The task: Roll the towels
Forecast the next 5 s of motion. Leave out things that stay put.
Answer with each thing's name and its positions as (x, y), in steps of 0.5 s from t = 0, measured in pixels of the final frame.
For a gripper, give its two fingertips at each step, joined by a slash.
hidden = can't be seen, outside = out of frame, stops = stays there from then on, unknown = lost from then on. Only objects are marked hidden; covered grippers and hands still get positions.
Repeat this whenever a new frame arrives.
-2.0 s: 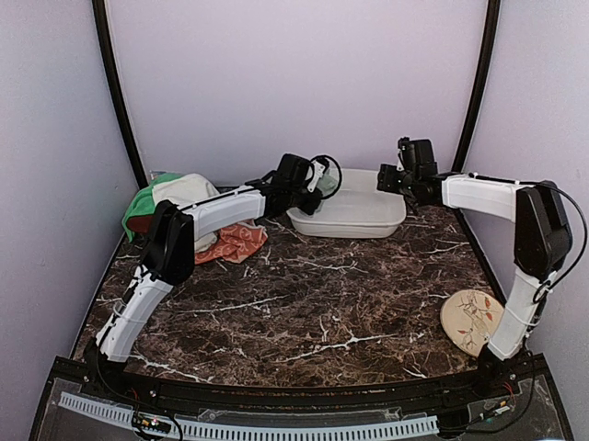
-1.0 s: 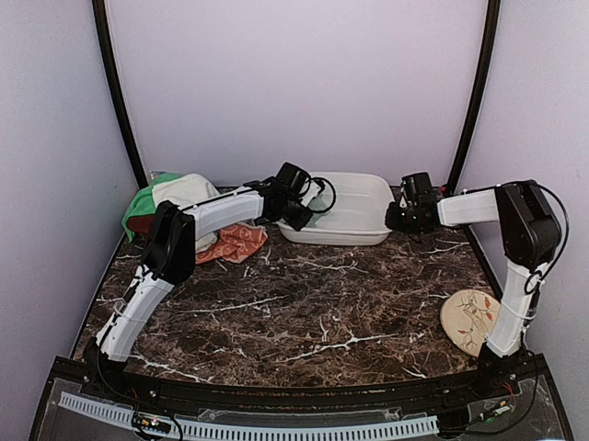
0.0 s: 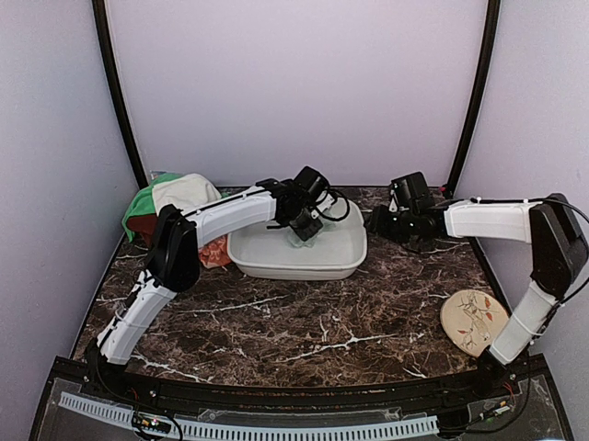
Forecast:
pale green rolled towel: (306, 232) (314, 235) (322, 240) (327, 244) (329, 244) (329, 244) (323, 244) (319, 244) (320, 243) (322, 242) (330, 234)
robot's left gripper: (305, 224)/(308, 228) (283, 204)/(287, 207) (310, 233)/(313, 237) (312, 226)/(329, 253) (318, 231)/(335, 256) (279, 193)/(299, 208) (227, 212)/(248, 225) (223, 208)/(243, 222) (212, 214)/(231, 227) (220, 224)/(232, 233) (223, 229)/(234, 237)
robot's right gripper: (363, 225)/(378, 229) (353, 214)/(368, 220) (366, 227)/(382, 233) (370, 227)/(386, 234) (370, 226)/(386, 234) (333, 214)/(351, 224) (302, 232)/(326, 245) (304, 236)/(328, 250) (310, 238)/(332, 253) (314, 236)/(331, 247) (314, 226)/(328, 239)

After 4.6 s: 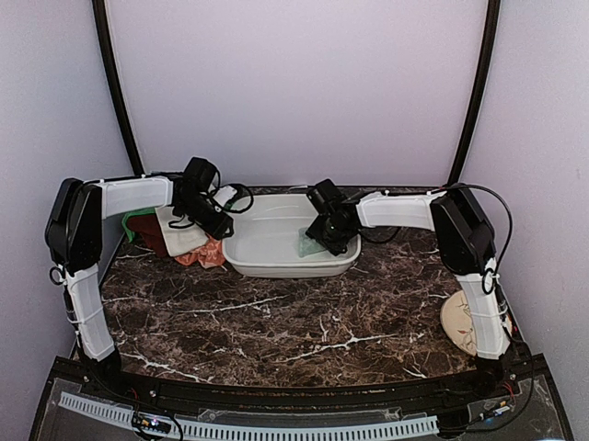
white plastic tub: (292, 235) (303, 231) (315, 228) (326, 224) (327, 224) (335, 219) (332, 205) stops
pale green rolled towel: (322, 242) (332, 232) (341, 222) (352, 215) (352, 215) (359, 211) (362, 200) stops
white towel with blue motif: (185, 211) (185, 211) (185, 211) (185, 211) (185, 211) (185, 211) (185, 211) (185, 211) (185, 211) (186, 205) (186, 196)
robot's left gripper: (221, 226)/(232, 235) (223, 228)/(235, 237) (223, 214)/(243, 230) (231, 224)/(247, 241) (256, 243)/(269, 260) (260, 231)/(276, 247) (221, 188)/(243, 204) (132, 214)/(149, 216) (148, 209)/(159, 206) (152, 192)/(161, 189) (163, 189)/(164, 189)
robot's right gripper: (314, 236)/(331, 246) (313, 223)/(326, 236) (327, 212)/(340, 228) (348, 205)/(361, 224) (345, 188)/(368, 214) (354, 273)/(377, 281) (327, 235)/(349, 242) (328, 239)/(354, 246) (320, 253)/(351, 256) (325, 259)/(354, 261) (327, 256)/(355, 258)

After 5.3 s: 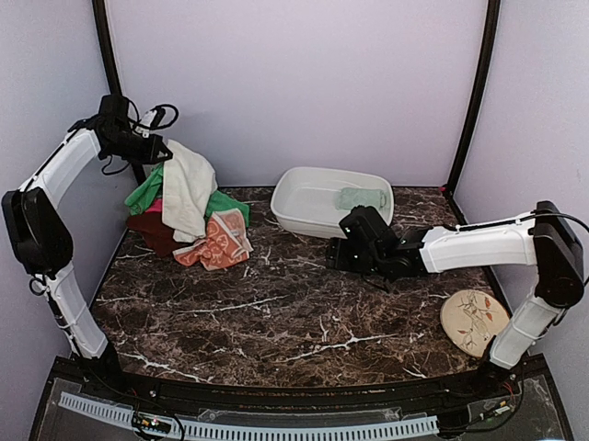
white towel with blue motif: (187, 190) (196, 212) (204, 234) (204, 234) (204, 234) (204, 234) (204, 234) (204, 234) (204, 234) (204, 234) (212, 229)
robot's left gripper: (170, 157)/(171, 157) (170, 183)/(179, 184) (192, 189)/(202, 193) (204, 200)/(213, 207) (205, 207)/(212, 214) (206, 202)/(213, 211) (205, 207)/(206, 208) (209, 200)/(210, 201) (198, 207)/(212, 228) (198, 212)/(208, 226) (218, 203)/(219, 204)

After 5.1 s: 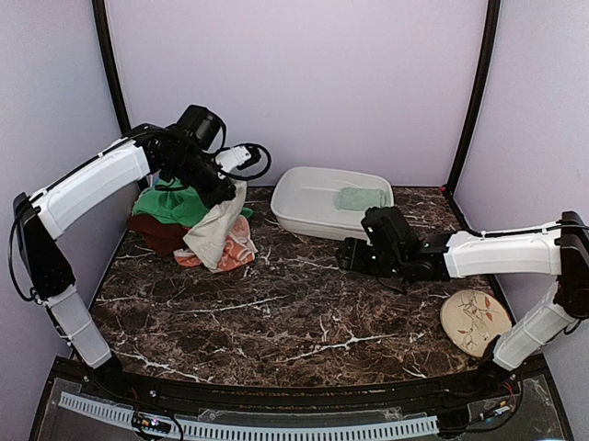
white towel with blue motif: (215, 227) (265, 304) (265, 304) (265, 304) (265, 304) (267, 303) (265, 301) (264, 295) (262, 287) (279, 255) (295, 276)
robot's left gripper: (232, 196)/(233, 198) (240, 294)/(246, 308) (269, 324)/(268, 344) (290, 260)/(302, 272) (312, 279)/(323, 287) (313, 279)/(316, 281) (309, 269)/(309, 269) (278, 226)/(278, 226) (235, 209)/(235, 210) (192, 191)/(192, 191) (183, 221)/(183, 222)
robot's right gripper: (337, 254)/(363, 258) (349, 256)/(375, 261) (359, 262)/(386, 266) (332, 278)/(358, 281) (354, 282)/(378, 288) (357, 280)/(381, 286) (350, 281)/(374, 287) (315, 273)/(336, 278) (315, 282)/(316, 282) (361, 232)/(362, 232) (411, 242)/(412, 242)

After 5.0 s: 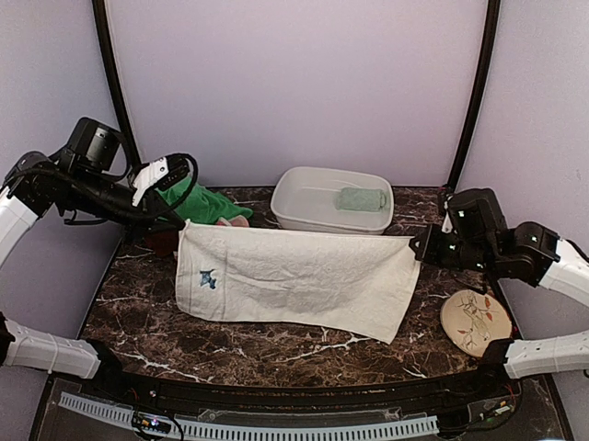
white towel with blue motif: (296, 277) (298, 304) (295, 300) stops
robot's left gripper: (183, 225)/(183, 226) (202, 268)/(202, 269) (207, 257)/(211, 265) (207, 243)/(214, 254) (212, 257)/(216, 265) (213, 247)/(217, 257) (214, 253)/(216, 261) (214, 254)/(215, 257) (214, 255)/(214, 255) (210, 243)/(210, 244) (201, 243)/(201, 244)
robot's right gripper: (412, 243)/(413, 243) (389, 266)/(390, 266) (376, 257)/(377, 257) (371, 264)/(373, 264) (377, 262)/(378, 262) (369, 251)/(399, 247) (373, 246)/(393, 244) (374, 266)/(387, 264) (380, 263)/(381, 263) (382, 261)/(382, 261) (382, 253)/(383, 252)

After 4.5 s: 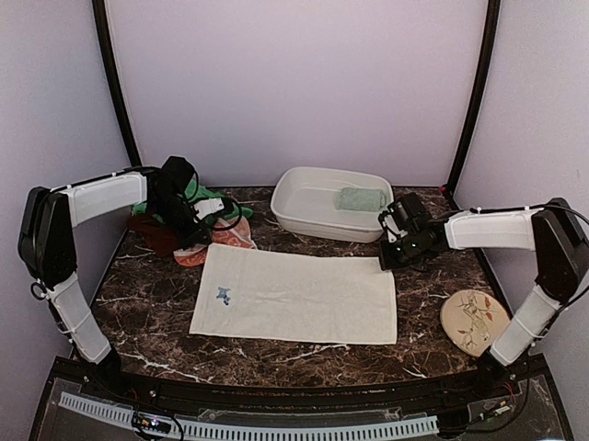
white towel with blue motif: (294, 296) (294, 298) (294, 300) (294, 302) (294, 302) (294, 303) (294, 304) (294, 309) (293, 313) (291, 316) (291, 317)
robot's left gripper: (210, 242)/(210, 242) (200, 245)/(200, 246) (197, 248)/(198, 255) (228, 247)/(230, 261) (233, 241)/(232, 256) (243, 245)/(242, 256) (242, 255)/(242, 256) (225, 260)/(225, 260) (216, 287)/(216, 288) (212, 300)/(213, 308) (209, 301)/(209, 318)
robot's right gripper: (382, 261)/(382, 260) (382, 253)/(383, 253) (388, 270)/(389, 270) (386, 277)/(386, 277) (386, 278)/(387, 278) (387, 279)/(388, 279) (388, 278)/(388, 278) (387, 291)/(388, 291) (386, 305)/(387, 305) (377, 334)/(395, 326) (374, 326)/(401, 317)

